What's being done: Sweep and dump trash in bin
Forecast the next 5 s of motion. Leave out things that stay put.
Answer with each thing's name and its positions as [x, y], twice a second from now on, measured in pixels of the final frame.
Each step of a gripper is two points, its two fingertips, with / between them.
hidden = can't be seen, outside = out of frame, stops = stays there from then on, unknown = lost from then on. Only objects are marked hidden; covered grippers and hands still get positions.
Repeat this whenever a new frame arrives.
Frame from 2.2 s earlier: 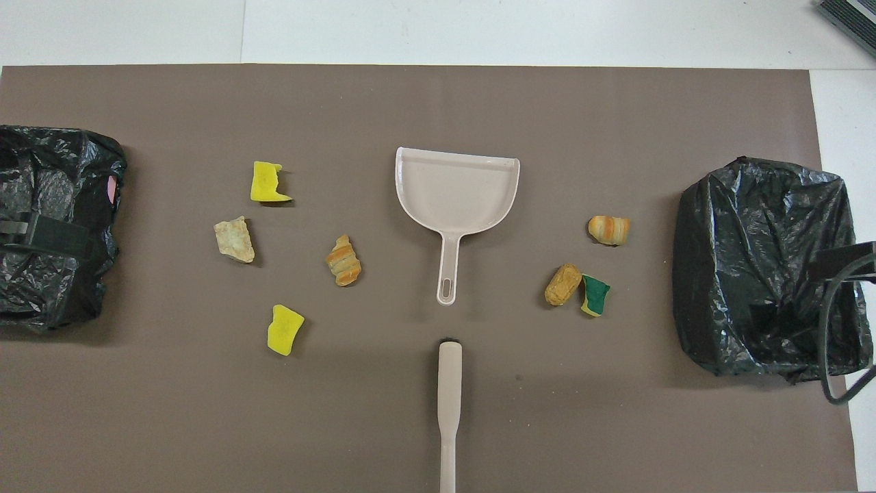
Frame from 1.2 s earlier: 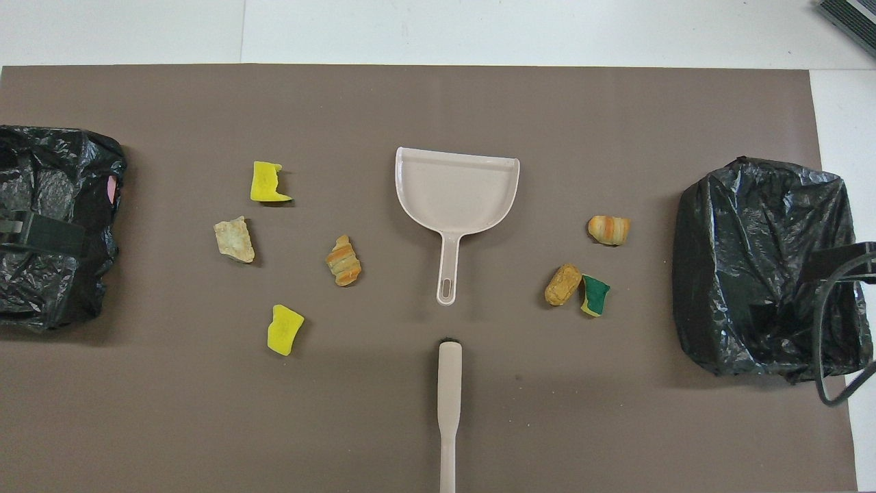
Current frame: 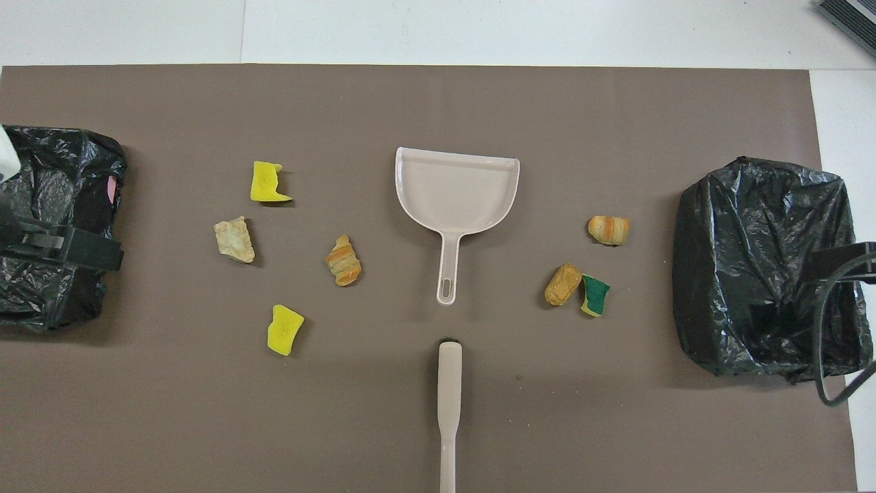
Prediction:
beige hand brush: [449, 418] [449, 418] [449, 418] [449, 418] [449, 418] [449, 418] [449, 418] [449, 418] [449, 418] [448, 417] [433, 407]
robot's left gripper: [113, 258]/[26, 245] [137, 268]/[52, 252] [230, 282]/[153, 268] [331, 338]/[261, 324] [392, 392]/[325, 379] [445, 445]/[385, 437] [464, 462]/[409, 455] [477, 483]/[424, 472] outside/[429, 484] outside/[431, 491] [418, 471]/[402, 469]
robot's right gripper: outside/[810, 271] outside/[810, 271] outside/[810, 272] outside/[810, 277] outside/[810, 288] [872, 305]/[792, 305] [772, 286]/[707, 286] [713, 273]/[651, 272] [670, 268]/[610, 263] [668, 266]/[609, 261] [657, 268]/[598, 263]

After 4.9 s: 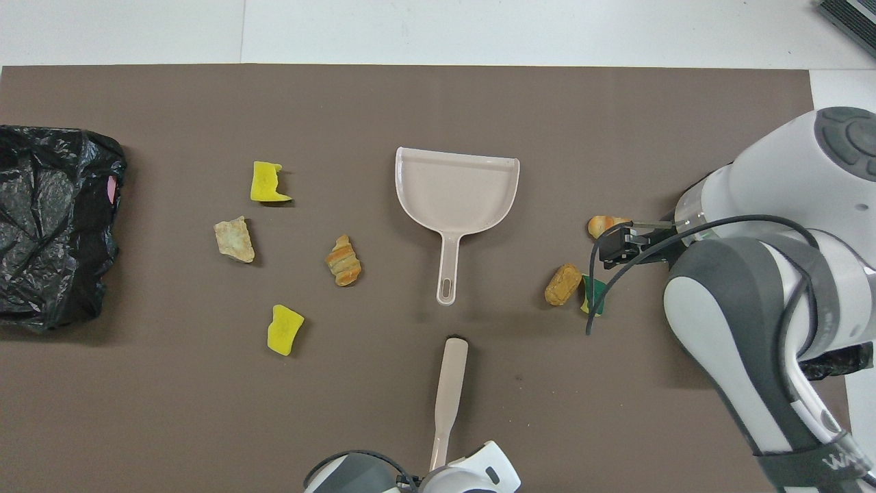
beige dustpan: [456, 205] [456, 205] [456, 205] [456, 205] [456, 205] [456, 205] [459, 209] [470, 218] [477, 236] [469, 263] [432, 293]
beige hand brush: [446, 415] [395, 380] [288, 281] [206, 233] [176, 218] [189, 223] [216, 241] [245, 272] [235, 289] [204, 309] [253, 360]
notched yellow sponge piece: [268, 182] [268, 182] [268, 182] [268, 182] [268, 182] [268, 182] [282, 197] [311, 231] [320, 245] stops
pale bread chunk: [234, 240] [234, 240] [234, 240] hidden [234, 240] [234, 240] [251, 254] [285, 285] [291, 296] stops
robot's left gripper: [433, 481]/[417, 479] [381, 424]/[364, 424] [284, 344]/[266, 342] [184, 288]/[167, 286] [154, 278]/[138, 274] [173, 282]/[158, 277] [200, 301]/[186, 294] [219, 334]/[206, 325] [196, 356]/[178, 351] [227, 401]/[209, 407] [286, 413]/[270, 421]
robot's right gripper: [662, 267]/[603, 262] [619, 272]/[559, 265] [546, 282]/[489, 271] [491, 269]/[439, 251] [471, 272]/[422, 257] [465, 274]/[431, 263] [460, 268]/[442, 264] [508, 288]/[488, 291] [543, 312]/[528, 325] [545, 299]/[537, 316] [502, 313]/[496, 330]

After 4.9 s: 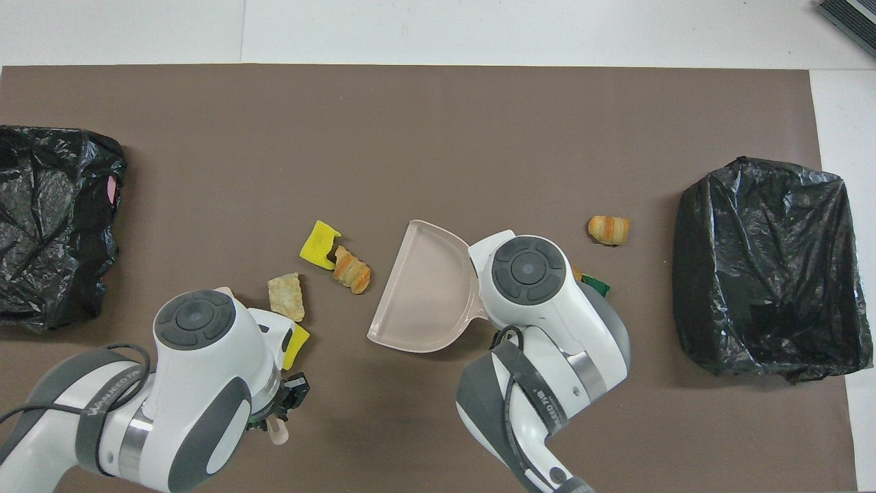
beige dustpan: [435, 292] [413, 298] [418, 307] [435, 303] [453, 303] [454, 303] [454, 303] [454, 303] [451, 305] [442, 310] [437, 312]
beige hand brush: [250, 363] [267, 342] [272, 331] [299, 308] [368, 322] [393, 317] [399, 312] [358, 320] [312, 341] [316, 372] [351, 350]
notched yellow sponge piece: [320, 245] [320, 245] [320, 245] [345, 240] [421, 268] hidden hidden hidden hidden hidden [454, 301]
yellow sponge piece: [289, 342] [294, 337] [295, 327] [323, 313] [390, 328] [419, 339] hidden [375, 328] [367, 333] [359, 338] [378, 330]
pale bread chunk: [286, 296] [289, 289] [296, 285] [334, 274] [399, 298] hidden [401, 294] [397, 293] [395, 296] [390, 304] [392, 306]
striped croissant piece: [350, 270] [350, 270] [350, 270] [369, 270] [427, 308] [443, 328] [446, 333] stops
robot's left gripper: [278, 415]/[261, 423] [299, 391]/[284, 399] [295, 369]/[279, 372] [308, 368]/[293, 365] [349, 384]/[335, 378] [375, 391]/[362, 383] [380, 383]/[364, 377] [331, 377]/[314, 374] [316, 408]/[299, 412] [346, 443]/[330, 450] [367, 406]/[352, 409]
robot's right gripper: [509, 310]/[503, 327] [494, 320]/[488, 337] [512, 329]/[505, 347] [518, 338]/[509, 354] [523, 346]/[512, 361] [523, 347]/[512, 362] [523, 347]/[512, 362] [523, 346]/[511, 361] [520, 341]/[511, 357] stops

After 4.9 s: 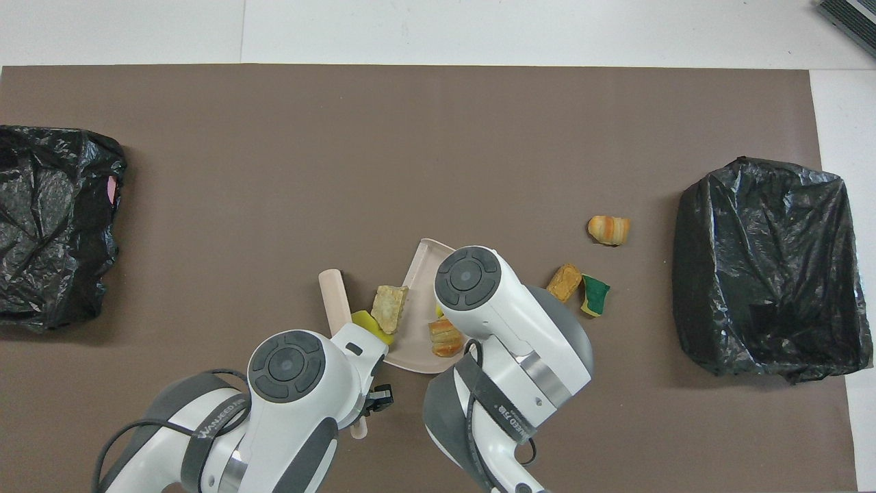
beige dustpan: [437, 312] [437, 312] [437, 312] [437, 312] [443, 305] [484, 267] [603, 265] [722, 263] [841, 262] [855, 260] [865, 259]
beige hand brush: [345, 352] [383, 346] [397, 355] [391, 368] [367, 372] [349, 394] [367, 412] [384, 429] [402, 447] stops
notched yellow sponge piece: [454, 301] [454, 301] hidden hidden hidden [508, 246] [628, 244] [750, 242] [871, 240] [847, 240] [818, 241]
yellow sponge piece: [371, 329] [413, 338] [429, 342] [431, 345] [432, 338] [465, 301] [590, 303] [715, 304] [840, 305] [822, 314] [798, 324]
pale bread chunk: [387, 308] [417, 294] [427, 293] [423, 290] [421, 287] [458, 247] [580, 247] [701, 247] [823, 248] [800, 254] [771, 261]
striped croissant piece: [445, 337] [447, 336] [454, 331] [453, 327] [458, 321] [498, 284] [622, 283] [746, 282] [871, 281] [846, 284] [814, 287]
robot's left gripper: [364, 408]/[348, 413] [395, 410]/[380, 408] [404, 419]/[388, 418] [389, 434]/[373, 432] [370, 445]/[352, 444] [355, 469]/[337, 470] outside outside outside outside [398, 454]/[342, 452]
robot's right gripper: [520, 335]/[513, 352] [520, 335]/[513, 352] [520, 336]/[513, 352] [520, 336]/[513, 352] [524, 331]/[516, 348] [577, 309]/[566, 326] [692, 291]/[678, 307] [865, 291]/[853, 308] outside outside outside

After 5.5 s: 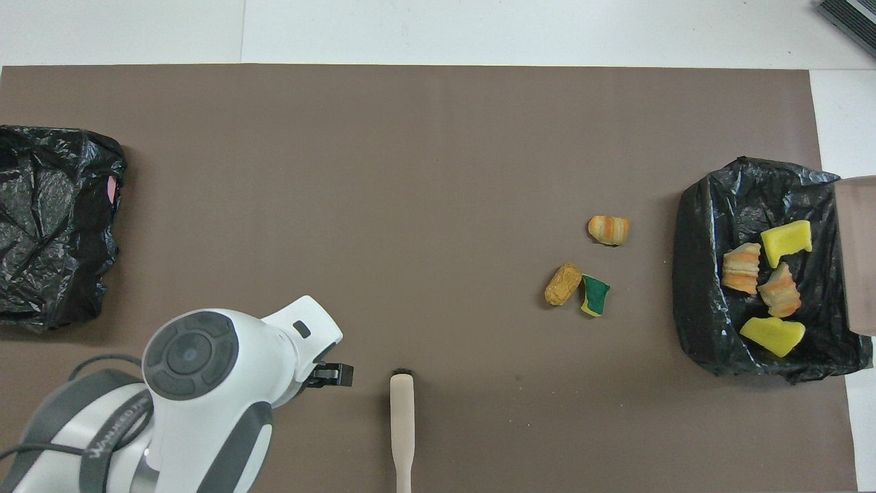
beige dustpan: [875, 257] [853, 250] [746, 223] [615, 213] [492, 225] [419, 239] [402, 245] stops
robot's left gripper: [339, 381]/[280, 379] [267, 280]/[203, 281] [182, 216]/[108, 223] [125, 232]/[42, 229] [110, 239]/[25, 235] [100, 244]/[14, 241] [90, 245]/[4, 243] [81, 245]/outside [82, 246]/outside [100, 248]/[16, 244] [106, 249]/[22, 244]
robot's right gripper: outside outside [860, 286]/[841, 305] [659, 297]/[638, 307] [478, 309]/[457, 309] [398, 314]/[380, 312] [403, 315]/[385, 312] [457, 280]/[404, 275] [619, 219]/[557, 219] [742, 222]/[667, 217] outside/[801, 236]

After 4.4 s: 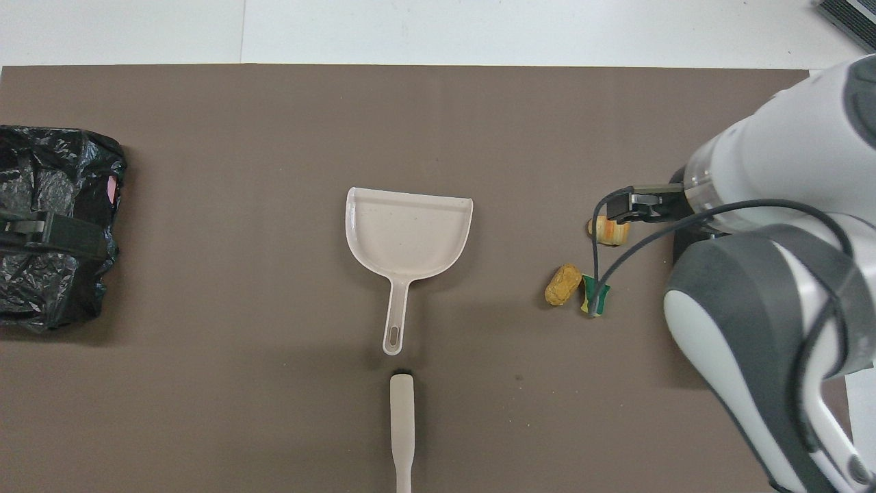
robot's left gripper: [98, 247]/[14, 245] [103, 248]/[19, 244] [123, 250]/[40, 243] [170, 257]/[91, 246] [292, 272]/[223, 260] [367, 288]/[307, 278] [412, 295]/[359, 288] [414, 305]/[364, 298] [419, 320]/[375, 312] [402, 332]/[384, 329] [384, 316]/[366, 310]
robot's right gripper: [708, 218]/[636, 215] [875, 236]/[790, 236] [873, 246]/[790, 245] [870, 254]/[789, 257] [872, 255]/[792, 258] outside/[797, 259] outside/[796, 260] [870, 261]/[789, 265] [843, 287]/[765, 293] [836, 279]/[758, 286] [815, 281]/[739, 290]

